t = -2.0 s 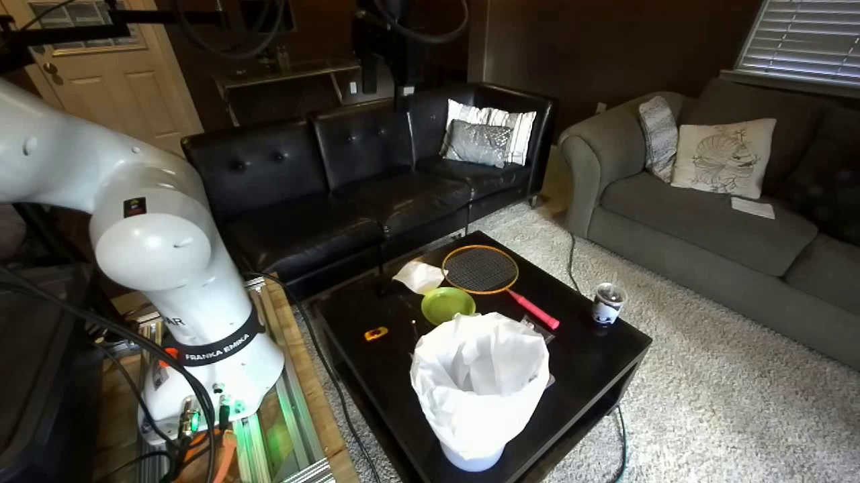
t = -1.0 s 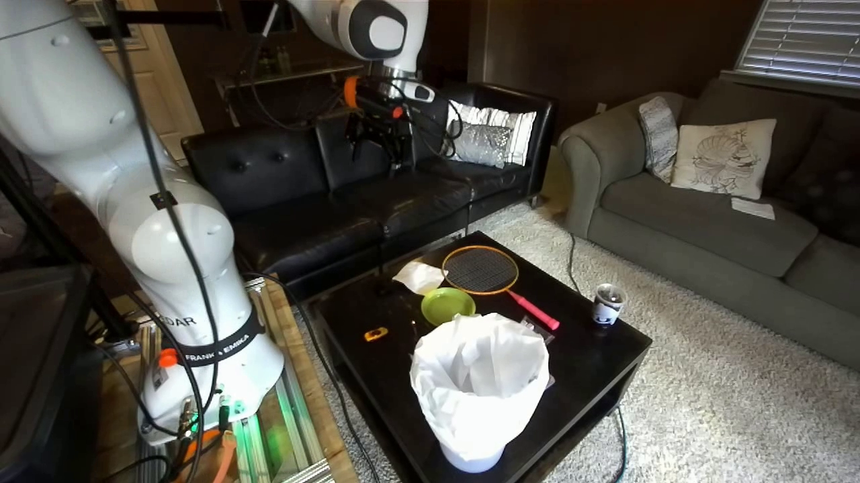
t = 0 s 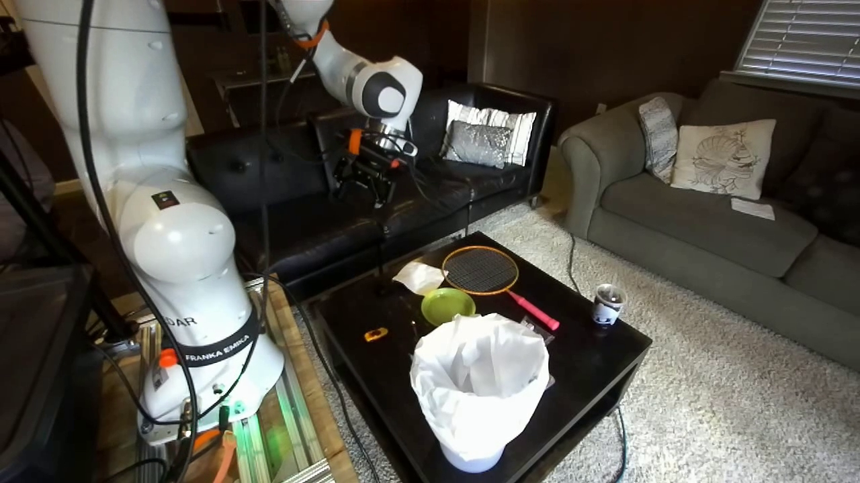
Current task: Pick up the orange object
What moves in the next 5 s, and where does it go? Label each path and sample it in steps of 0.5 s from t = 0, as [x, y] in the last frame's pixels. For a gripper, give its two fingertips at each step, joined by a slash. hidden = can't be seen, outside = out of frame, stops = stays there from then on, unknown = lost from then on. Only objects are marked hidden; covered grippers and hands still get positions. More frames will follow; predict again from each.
gripper: [372, 214]/[343, 199] [357, 247]/[331, 231] [363, 273]/[341, 256] [363, 275]/[341, 259] [372, 289]/[348, 277] [373, 301]/[350, 291] [374, 312]/[353, 302] [380, 329]/[361, 318] [383, 336]/[365, 325] [382, 341]/[364, 330] [376, 341]/[367, 335]

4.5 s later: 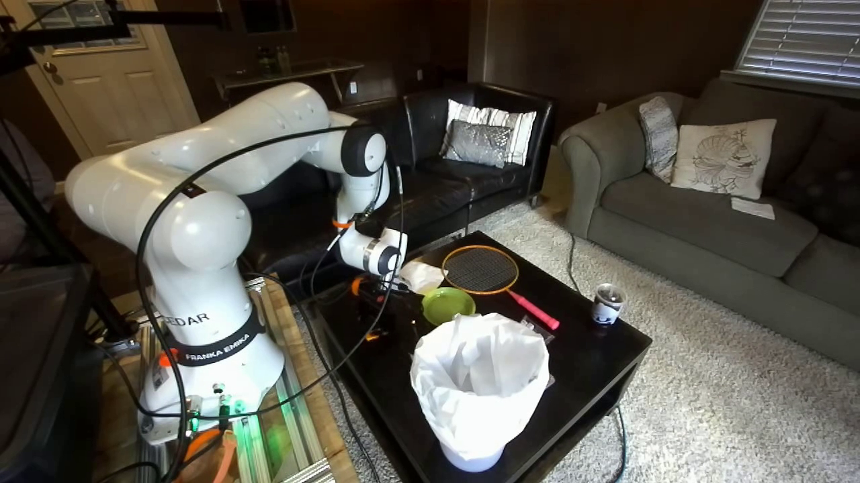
small orange object: [376, 333] [375, 333] [377, 332] [383, 326] [384, 321] [384, 324] [383, 325] [376, 321] [365, 315] [361, 312] [359, 311]
gripper: [382, 341]/[364, 329] [377, 341]/[367, 335] [376, 339]/[369, 334] [386, 335]/[379, 333] [386, 326]/[377, 326] [389, 328]/[379, 328] [389, 333]/[380, 330] [378, 330]/[369, 325] [365, 327]/[358, 318] [369, 329]/[358, 312] [367, 322]/[352, 301]

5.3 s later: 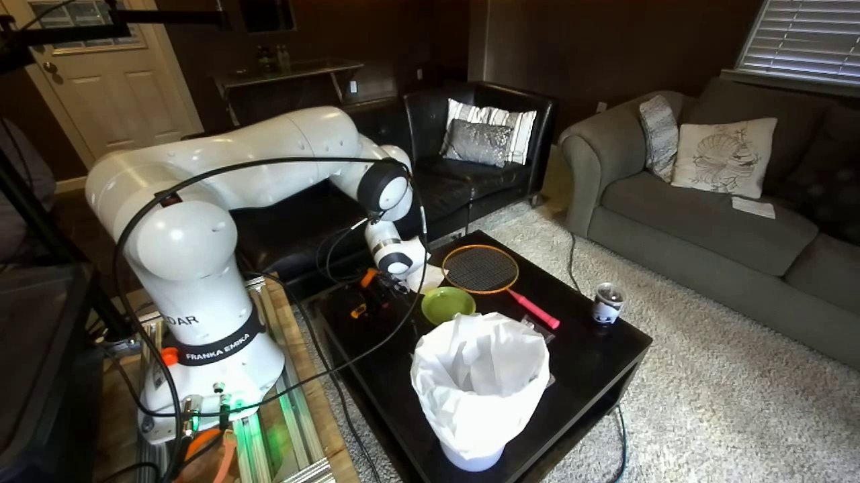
gripper: [360, 318]/[346, 297] [358, 321]/[344, 301] [354, 322]/[342, 307] [359, 325]/[344, 306] [358, 325]/[350, 315] [355, 321]/[354, 320] [368, 322]/[359, 313] [378, 319]/[360, 305] [372, 314]/[357, 303] stops

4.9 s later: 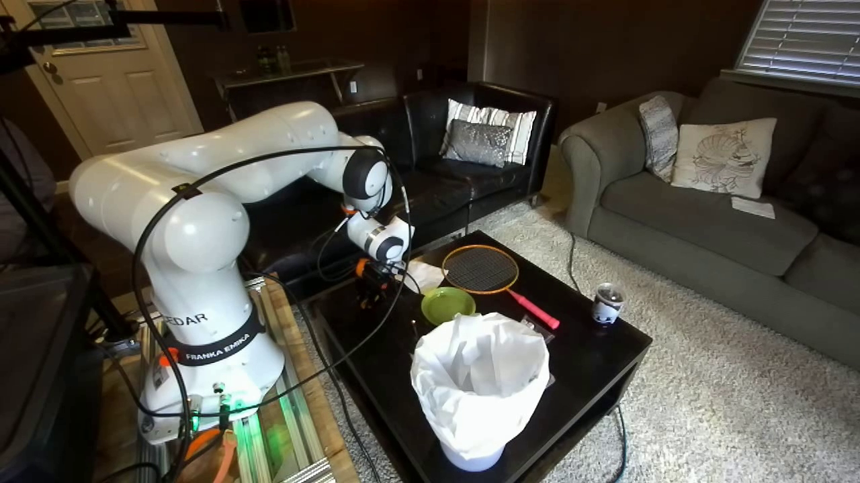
small orange object: [365, 302] [368, 303] [372, 303] [375, 302] [380, 302] [383, 305] [383, 309] hidden hidden [355, 303] [354, 302]
gripper: [366, 313]/[361, 308] [366, 315]/[362, 312] [366, 318]/[363, 315] [376, 316]/[369, 304] [387, 317]/[380, 301] [386, 315]/[383, 308] [384, 310]/[382, 302] [383, 309]/[381, 299] [362, 309]/[361, 298] [350, 312]/[349, 302] [351, 312]/[346, 304]

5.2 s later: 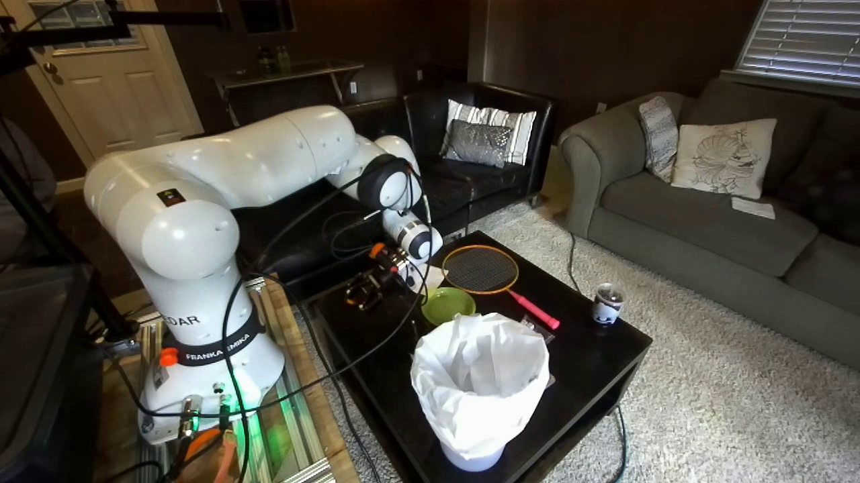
small orange object: [353, 301] [370, 318] [387, 336] [398, 347] hidden hidden hidden hidden hidden hidden hidden
gripper: [351, 313]/[346, 306] [354, 314]/[346, 310] [372, 313]/[363, 314] [400, 304]/[382, 313] [410, 296]/[386, 309] [427, 313]/[404, 320] [441, 328]/[415, 330] [441, 334]/[415, 333] [439, 334]/[413, 332] [436, 328]/[409, 327] [432, 329]/[405, 328]

